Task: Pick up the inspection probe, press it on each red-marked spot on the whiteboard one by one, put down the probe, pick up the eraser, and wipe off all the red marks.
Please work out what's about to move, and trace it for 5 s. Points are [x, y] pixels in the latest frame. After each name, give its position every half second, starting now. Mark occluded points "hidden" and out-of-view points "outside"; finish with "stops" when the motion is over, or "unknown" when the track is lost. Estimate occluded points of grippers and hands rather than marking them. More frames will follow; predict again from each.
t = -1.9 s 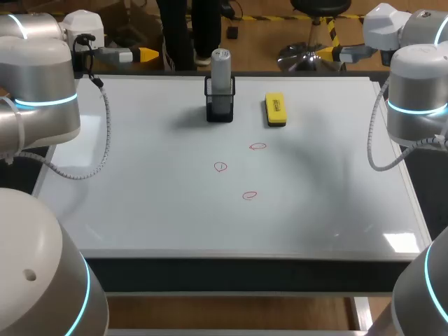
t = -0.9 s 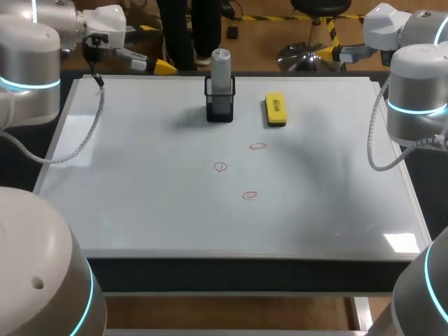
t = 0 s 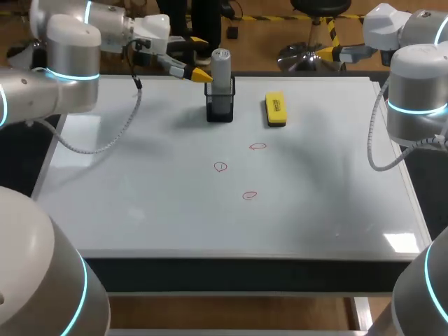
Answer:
gray cylindrical probe: [221, 82] [221, 82] [221, 82] [220, 80] [220, 74] [216, 56] [200, 46] [173, 57] [146, 69] [135, 74] [133, 76]
robot's left gripper: [210, 60] [221, 66] [225, 66] [223, 69] [224, 60] [223, 41] [201, 25] [166, 33] [143, 50] [134, 61] [134, 60]
robot's right gripper: [339, 38] [339, 38] [339, 38] [339, 37] [339, 38] [339, 37] [339, 37] [339, 38] [339, 37] [339, 37] [330, 43]

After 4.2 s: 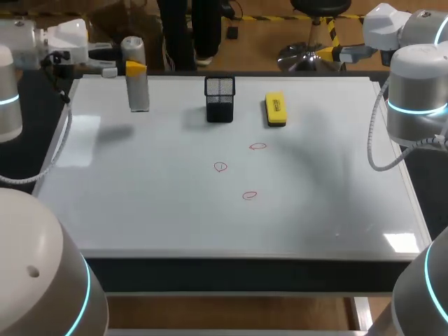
robot's right gripper: [339, 37] [339, 37] [320, 57] [316, 76] [310, 83] [312, 80] [308, 82] [298, 93] [280, 103] [280, 106] [278, 106]

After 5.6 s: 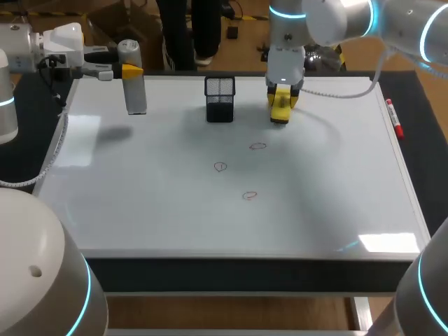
gray cylindrical probe: [132, 77] [132, 77] [132, 77] [132, 77] [139, 79] [145, 81] [172, 105] [192, 121] [203, 127] [213, 132] [219, 136]
yellow whiteboard eraser: [281, 106] [306, 113] [330, 120] [354, 127] stops
robot's left gripper: [134, 61] [134, 61] [134, 61] [134, 61] [134, 61] [147, 65] [175, 90] [204, 110] [215, 115] [222, 120] [223, 122]
robot's right gripper: [283, 103] [315, 99] [349, 114] [359, 125] stops

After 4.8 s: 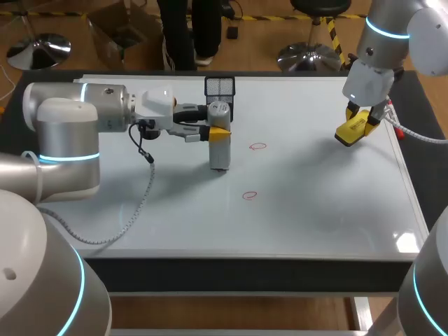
gray cylindrical probe: [219, 135] [220, 136] [221, 136] [211, 136] [176, 142] [140, 148] [106, 156] [97, 161] stops
yellow whiteboard eraser: [355, 128] [355, 128] [355, 128] [355, 128] [355, 128] [355, 128] [355, 128] [355, 128] [351, 131] [305, 138] [255, 149]
robot's left gripper: [223, 121] [225, 123] [225, 123] [218, 120] [180, 121] [142, 128] [106, 139] [96, 144] stops
robot's right gripper: [360, 126] [360, 126] [360, 126] [360, 126] [360, 126] [360, 126] [360, 126] [360, 126] [356, 129] [312, 134] [255, 148]

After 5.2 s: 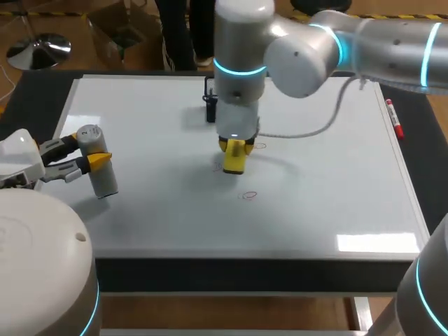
yellow whiteboard eraser: [235, 154] [214, 155] [206, 158] [214, 159] [223, 161] [236, 159] [257, 146] [291, 148] [325, 150] [360, 153] [362, 155]
robot's right gripper: [239, 150] [215, 152] [208, 154] [211, 156] [225, 158] [236, 158] [259, 143] [307, 137] [348, 145] [365, 151] [369, 152]

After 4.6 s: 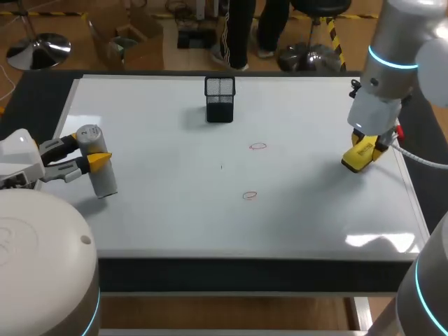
gray cylindrical probe: [97, 161] [97, 161] [123, 147] [160, 132] [202, 120] [228, 115] [246, 113] [251, 114] [254, 116] [255, 113] [256, 103]
robot's left gripper: [96, 144] [96, 144] [113, 133] [160, 115] [205, 103] [237, 99] [252, 98] [254, 100] [257, 104] [258, 103] [261, 91]

